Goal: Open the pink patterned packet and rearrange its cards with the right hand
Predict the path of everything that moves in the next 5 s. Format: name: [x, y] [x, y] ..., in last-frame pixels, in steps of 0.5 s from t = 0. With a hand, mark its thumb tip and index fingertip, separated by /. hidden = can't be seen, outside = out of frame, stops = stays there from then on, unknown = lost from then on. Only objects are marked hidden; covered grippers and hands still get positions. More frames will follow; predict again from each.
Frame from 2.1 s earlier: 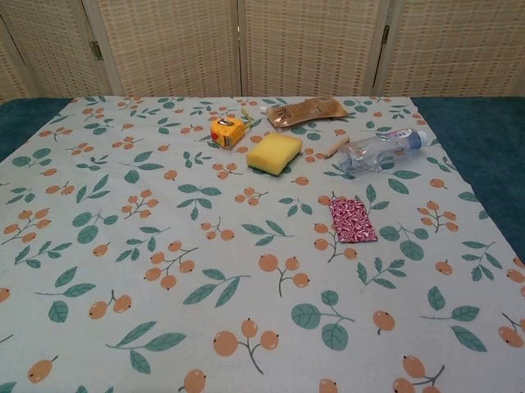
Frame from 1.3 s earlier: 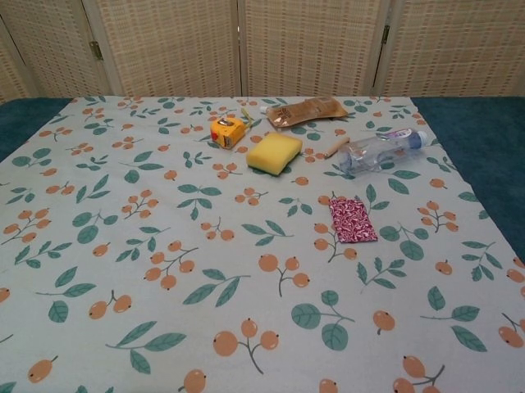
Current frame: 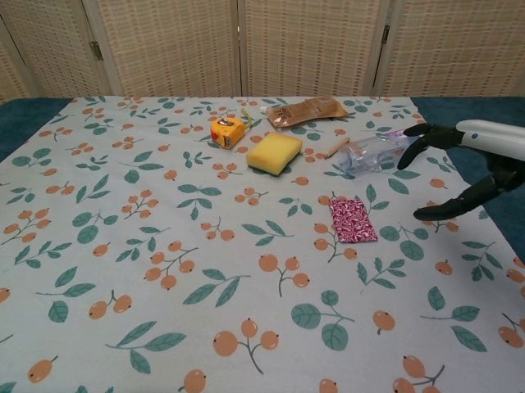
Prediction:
pink patterned card: [353, 220] [353, 220] [353, 220] [351, 223] [356, 236] [367, 266] [373, 285] [375, 296] [380, 314] stops
pink patterned card: hidden hidden hidden hidden [354, 230] [360, 247] [363, 254] stops
five-fingered robot hand: [415, 214]/[399, 167] [372, 224]/[366, 187] [348, 237]/[349, 205] [342, 242]/[345, 210] [348, 263]/[346, 225] [362, 296]/[354, 250] [377, 309]/[365, 259] [380, 322]/[367, 270] [378, 323]/[363, 270] [362, 299]/[354, 252] [372, 298]/[365, 252]

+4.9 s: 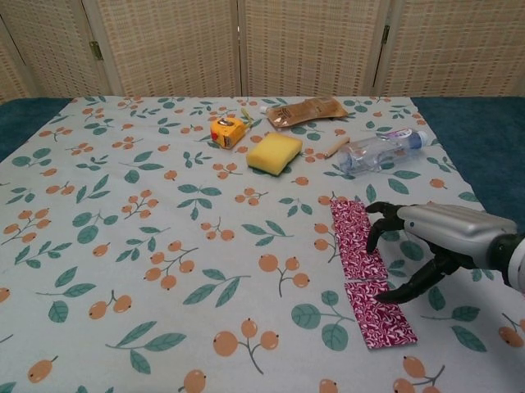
pink patterned card: [363, 254] [363, 254] [374, 252] [405, 249] [413, 249] stops
five-fingered robot hand: [375, 297]/[369, 252] [363, 299]/[355, 251] [374, 294]/[367, 249] [414, 284]/[406, 239] [417, 282]/[405, 234] [420, 284]/[400, 233] [428, 262]/[401, 210] [384, 253]/[361, 204] [366, 245]/[347, 200] [356, 243]/[339, 198] [353, 243]/[337, 197]

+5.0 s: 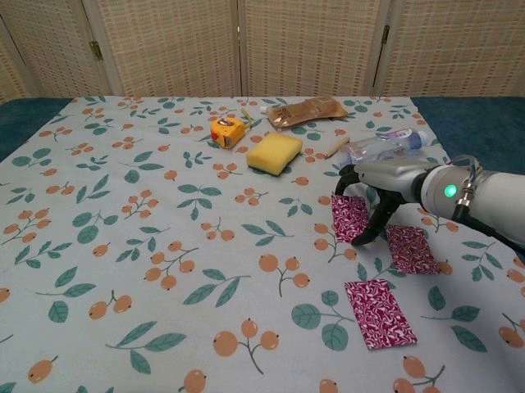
pink patterned card: [353, 219] [352, 222] [352, 222] [357, 226] [379, 253] [382, 296] [381, 308] [380, 313] stops
five-fingered robot hand: [353, 243]/[337, 196] [354, 244]/[334, 193] [354, 246]/[336, 199] [360, 248]/[342, 204] [389, 280]/[359, 227] [396, 326]/[358, 264] [393, 340]/[357, 274] [394, 342]/[356, 274] [408, 295]/[374, 230] [423, 276]/[397, 219] [421, 275]/[398, 221]

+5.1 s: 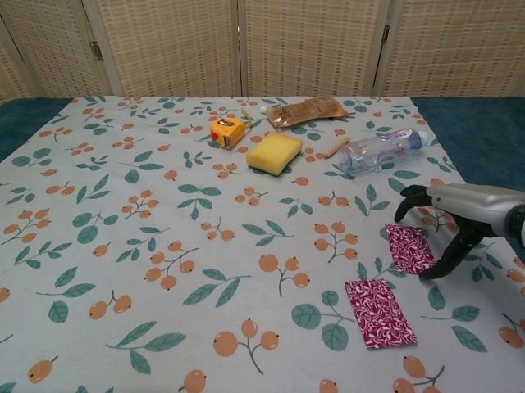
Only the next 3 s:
pink patterned card: [413, 249] [413, 249] [412, 245] [382, 287] [377, 307] [380, 309] [380, 313]
five-fingered robot hand: [420, 275]/[397, 221] [421, 278]/[396, 224] [426, 273]/[394, 219] [400, 319]/[358, 254] [396, 339]/[351, 272] [401, 340]/[355, 271] [409, 328]/[360, 253]

